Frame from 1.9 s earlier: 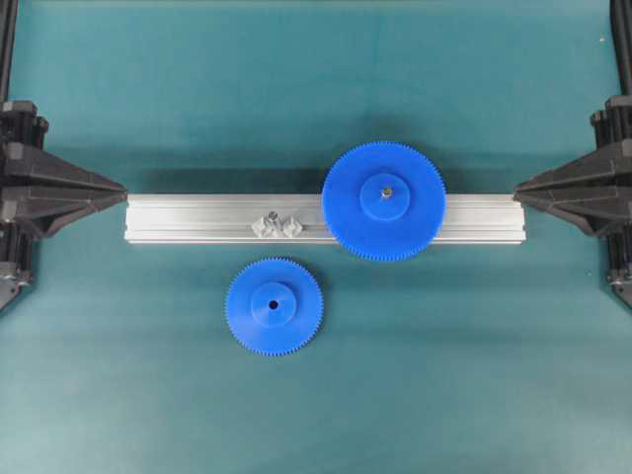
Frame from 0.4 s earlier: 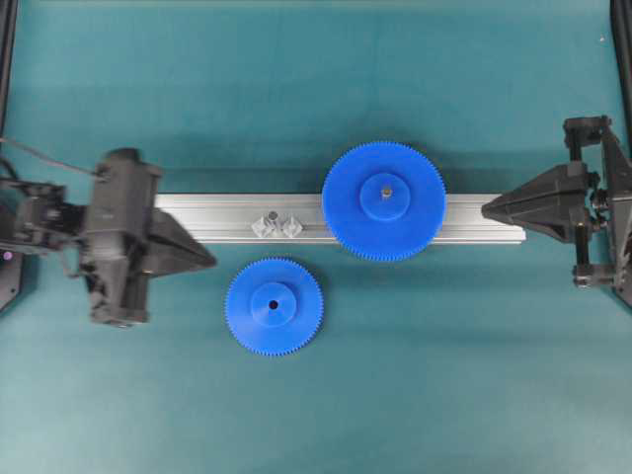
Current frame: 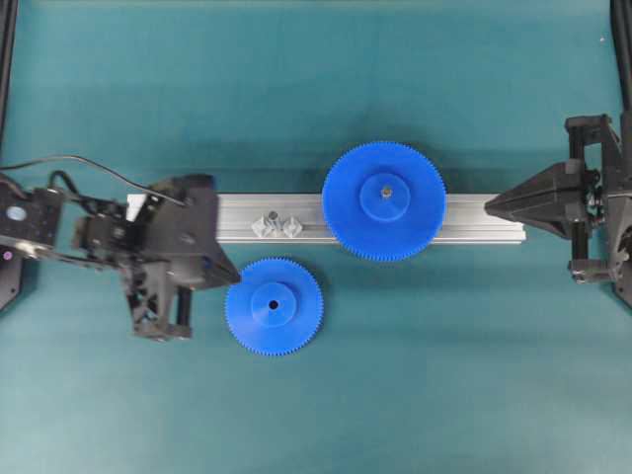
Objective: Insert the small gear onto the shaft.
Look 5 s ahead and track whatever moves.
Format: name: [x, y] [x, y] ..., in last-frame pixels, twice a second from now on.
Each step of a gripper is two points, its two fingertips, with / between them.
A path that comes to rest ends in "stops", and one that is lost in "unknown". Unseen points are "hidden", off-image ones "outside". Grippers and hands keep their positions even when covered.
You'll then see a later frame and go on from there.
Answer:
robot's left gripper: [233, 276]/[233, 280] [262, 292]/[262, 297] [285, 306]/[284, 310] [276, 305]/[276, 309] [276, 305]/[275, 311] [283, 275]/[275, 341] [282, 272]/[275, 337] [284, 273]/[277, 337] [281, 278]/[275, 341] [279, 279]/[274, 339] [273, 283]/[269, 332]

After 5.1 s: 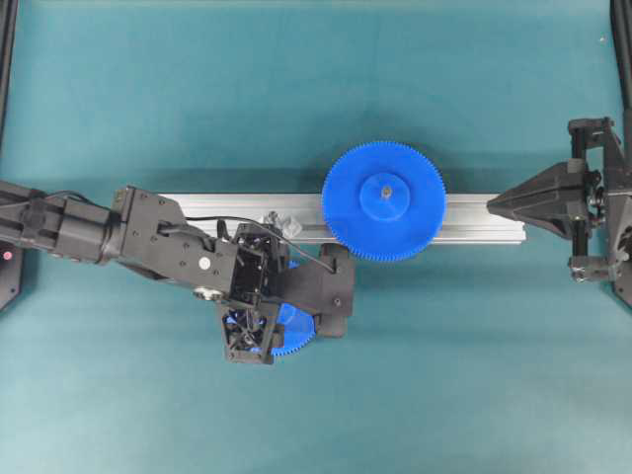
small blue gear: [273, 306] [268, 306] [276, 284] [282, 258] [276, 227] [279, 218] [277, 219] stops
robot's left gripper: [273, 283]/[269, 332] [274, 283]/[269, 332] [287, 267]/[284, 320] [283, 218]/[283, 273] [276, 188]/[276, 244] [279, 180]/[279, 234] [278, 193]/[278, 244] [281, 193]/[281, 243] [270, 185]/[271, 235] stops
robot's right gripper: [490, 207]/[490, 206] [495, 205]/[495, 203] [508, 206]/[508, 205] stops

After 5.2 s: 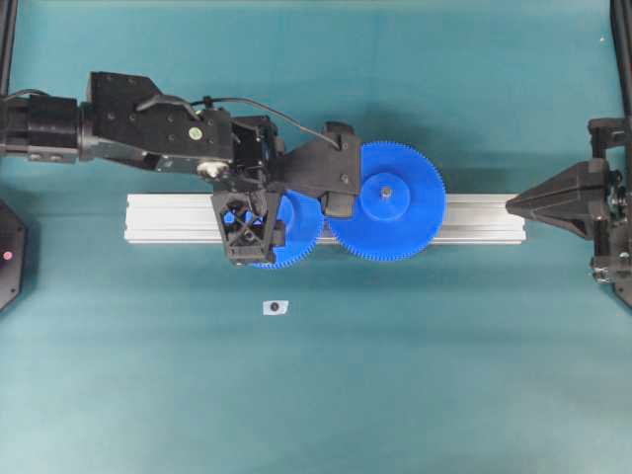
robot's left gripper: [269, 185]/[268, 235] [267, 187]/[266, 236] [268, 184]/[267, 237] [273, 178]/[273, 237] [283, 181]/[282, 242] [280, 187]/[277, 248] [278, 182]/[276, 245] [277, 176]/[276, 242] stops

